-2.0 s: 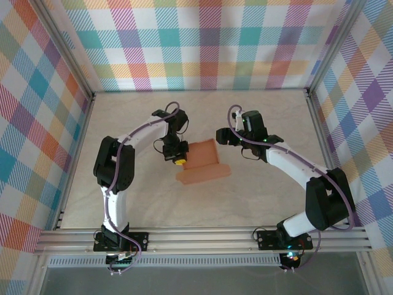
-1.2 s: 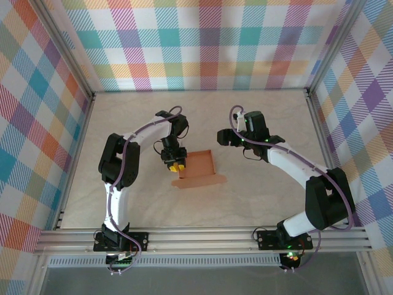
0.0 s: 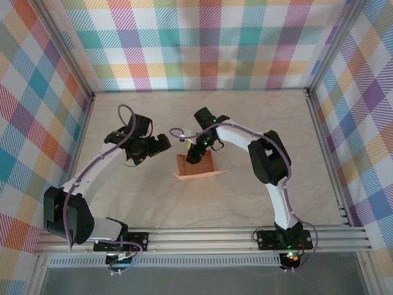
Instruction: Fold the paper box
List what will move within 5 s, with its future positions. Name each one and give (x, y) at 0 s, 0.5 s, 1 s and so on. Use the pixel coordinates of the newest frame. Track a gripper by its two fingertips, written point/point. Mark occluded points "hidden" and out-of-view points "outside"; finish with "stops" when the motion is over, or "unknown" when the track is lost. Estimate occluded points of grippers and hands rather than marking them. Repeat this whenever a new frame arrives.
orange paper box: (197, 167) (196, 154) (209, 140) (211, 137) (209, 135) (204, 128) (204, 128) (204, 128) (204, 128) (200, 131) (196, 135)
robot's left gripper: (146, 156)/(165, 146) (147, 157)/(167, 147) (142, 155)/(162, 144) (147, 158)/(165, 147) (133, 161)/(151, 148) (136, 169)/(153, 156) (174, 149)/(185, 142) (185, 147)/(195, 142) (190, 151)/(197, 148) (190, 155)/(192, 154) (185, 159)/(187, 159)
robot's right gripper: (187, 160)/(190, 149) (199, 142)/(207, 135) (228, 138)/(241, 138) (237, 140)/(249, 143) (226, 159)/(237, 160) (202, 156)/(213, 155) (228, 147)/(239, 148) (227, 148)/(238, 149) (228, 150)/(239, 151) (228, 149)/(239, 150) (226, 143)/(237, 143)

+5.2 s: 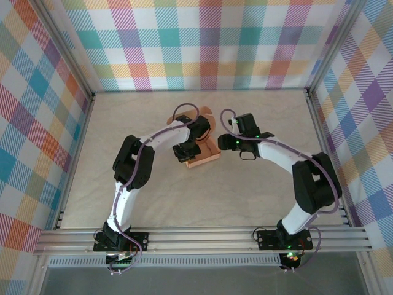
robot's left gripper: (185, 161)/(187, 160) (185, 165)/(187, 164) (185, 165)/(187, 164) (185, 165)/(187, 164) (185, 165)/(187, 165) (184, 167)/(189, 166) (181, 165)/(190, 162) (173, 165)/(184, 161) (170, 162)/(181, 157) stops
robot's right gripper: (220, 143)/(231, 142) (216, 144)/(220, 143) (216, 144)/(217, 144) (212, 146)/(215, 146) (212, 147)/(214, 147) (213, 146)/(213, 146) (212, 145)/(212, 145) (212, 145)/(213, 145) (212, 150)/(215, 149) (214, 149)/(215, 148) (218, 147)/(219, 147)

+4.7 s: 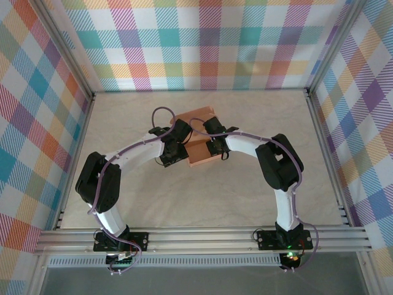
robot's left gripper: (170, 161)/(181, 156) (169, 164)/(180, 159) (170, 163)/(180, 158) (170, 163)/(180, 158) (170, 163)/(181, 158) (167, 157)/(180, 151) (157, 146)/(179, 138) (150, 140)/(170, 132) (148, 119)/(167, 112) (152, 124)/(169, 119) (151, 124)/(168, 119)
robot's right gripper: (217, 147)/(218, 147) (216, 148)/(221, 146) (214, 143)/(219, 141) (217, 144)/(219, 143) (220, 143)/(222, 142) (217, 140)/(227, 138) (232, 144)/(241, 145) (223, 153)/(232, 154) (222, 129)/(231, 127) (220, 120)/(223, 116) (220, 125)/(221, 123)

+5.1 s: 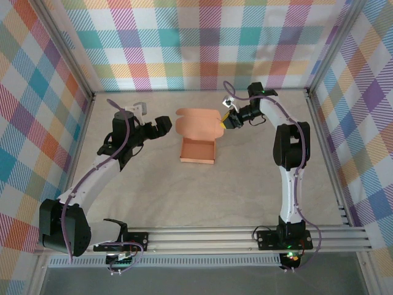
orange paper box: (199, 135) (198, 139) (197, 146) (196, 148) (196, 150) (196, 150) (196, 149) (196, 149) stops
robot's left gripper: (151, 124)/(168, 119) (152, 122)/(170, 120) (163, 112)/(178, 123) (169, 117)/(174, 129) (175, 123)/(177, 131) (175, 132)/(176, 138) (176, 133)/(176, 137) stops
robot's right gripper: (220, 126)/(221, 123) (221, 128)/(221, 128) (220, 135)/(220, 135) (220, 137)/(220, 137) (219, 139)/(219, 139) (219, 139)/(219, 138) (219, 138)/(219, 138) (219, 139)/(219, 139) (219, 138)/(219, 138) (219, 140)/(219, 132) (215, 145)/(217, 134)

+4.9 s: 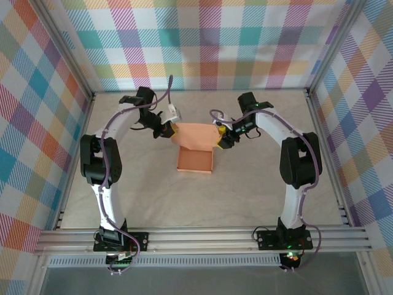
orange paper box: (196, 146) (196, 146) (196, 146) (197, 146) (198, 146) (198, 143) (204, 136) (206, 130) (213, 129) stops
robot's left gripper: (176, 134)/(176, 134) (176, 134)/(176, 134) (176, 136)/(176, 136) (177, 136)/(177, 136) (177, 136)/(177, 136) (178, 134)/(178, 134) (186, 125)/(186, 125) (190, 117)/(190, 117) (196, 121)/(196, 121) stops
robot's right gripper: (216, 145)/(217, 135) (215, 141)/(218, 134) (220, 136)/(223, 132) (219, 135)/(221, 131) (219, 135)/(220, 133) (219, 132)/(219, 132) (224, 125)/(224, 125) (224, 122)/(224, 122) (227, 120)/(227, 119) (226, 124)/(226, 124) (225, 126)/(225, 126)

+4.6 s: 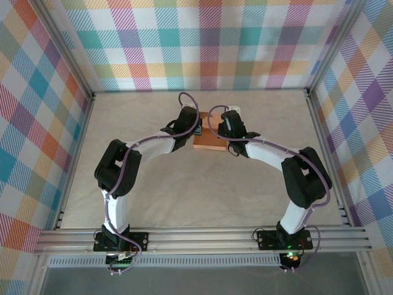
orange paper box: (211, 130) (212, 132) (213, 133) (213, 135) (214, 137) (215, 139) (214, 143) stops
robot's left gripper: (195, 121)/(195, 121) (196, 121)/(196, 121) (198, 123)/(198, 123) (198, 127)/(198, 127) (197, 129)/(197, 129) (197, 130)/(197, 130) (197, 134)/(197, 134) (196, 143)/(198, 144) (189, 149)/(202, 152) (176, 154)/(196, 160) (185, 128)/(200, 125)
robot's right gripper: (226, 124)/(226, 124) (225, 127)/(225, 127) (227, 129)/(228, 129) (227, 132)/(228, 133) (223, 138)/(228, 138) (221, 132)/(237, 132) (231, 118)/(243, 126) (226, 133)/(236, 143) (226, 137)/(236, 147) (224, 135)/(239, 145) (226, 135)/(240, 146)

